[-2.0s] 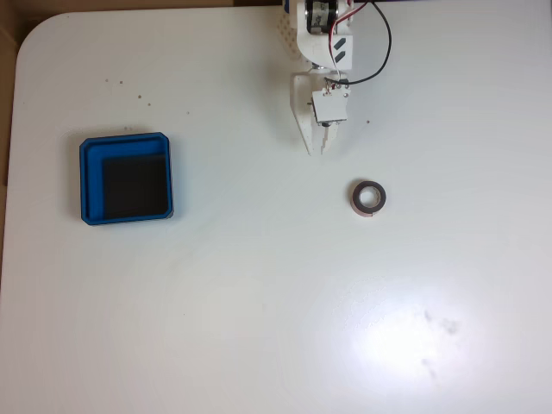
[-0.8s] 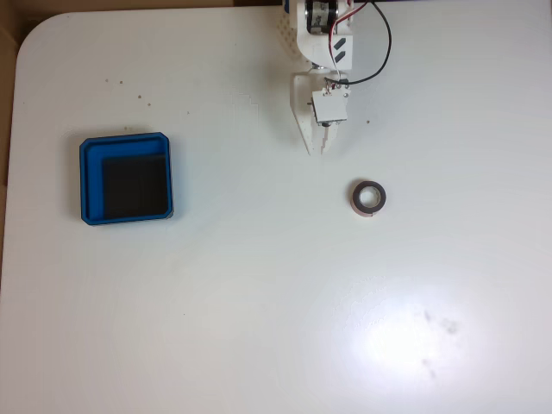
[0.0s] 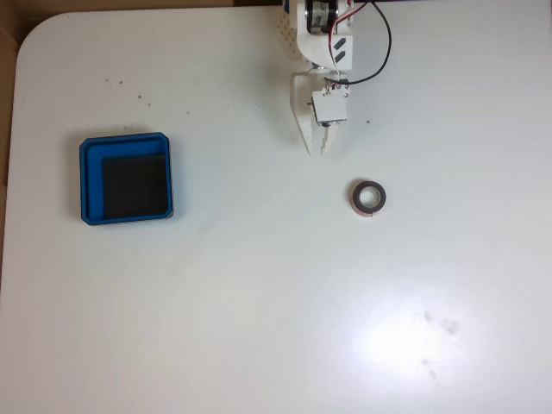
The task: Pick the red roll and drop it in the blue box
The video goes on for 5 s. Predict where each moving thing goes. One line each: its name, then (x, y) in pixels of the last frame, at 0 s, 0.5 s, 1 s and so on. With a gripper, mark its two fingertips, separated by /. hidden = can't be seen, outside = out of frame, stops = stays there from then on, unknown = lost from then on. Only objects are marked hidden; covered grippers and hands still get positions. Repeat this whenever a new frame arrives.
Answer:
white robot gripper: (310, 155)/(322, 154) (311, 155)/(323, 154) (349, 151)/(361, 148) (354, 160)/(365, 157) (359, 169)/(370, 165) (364, 181)/(375, 177) (367, 191)/(383, 185) (377, 189)/(396, 181) (377, 195)/(395, 186) (372, 195)/(390, 187) (367, 196)/(385, 188)

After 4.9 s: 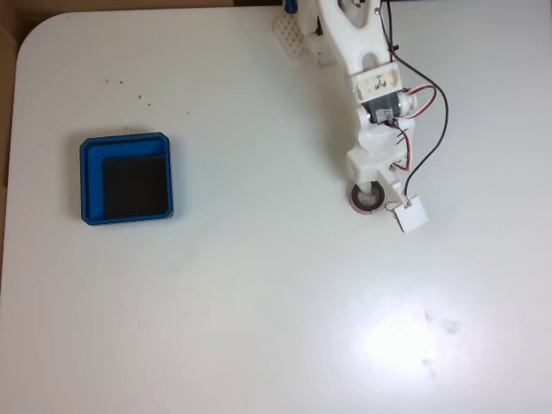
red tape roll: (367, 197) (364, 195) (361, 194) (346, 199) (331, 205) (304, 209) (250, 204) (181, 167) (132, 131) (131, 133) (129, 149)
white robot gripper: (367, 196)/(386, 188) (367, 195)/(382, 189) (367, 195)/(378, 190) (353, 200)/(364, 196) (339, 205)/(351, 202) (312, 210)/(325, 208) (256, 202)/(270, 204) (185, 167)/(197, 174) (135, 133)/(146, 143) (134, 135)/(145, 145) (132, 150)/(142, 160)

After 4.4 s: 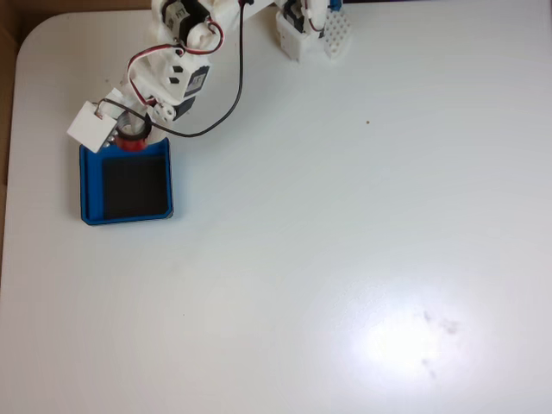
red tape roll: (132, 130) (129, 146) (126, 162) (124, 174) (124, 174) (132, 180) (138, 185) stops
white robot gripper: (135, 132)/(146, 142) (132, 147)/(143, 157) (130, 162)/(140, 171) (128, 174)/(137, 183) (128, 174)/(137, 183) (127, 173)/(145, 190) (129, 167)/(154, 189) (148, 142)/(173, 162) (177, 125)/(202, 143) (208, 128)/(232, 144) (252, 151)/(279, 160)

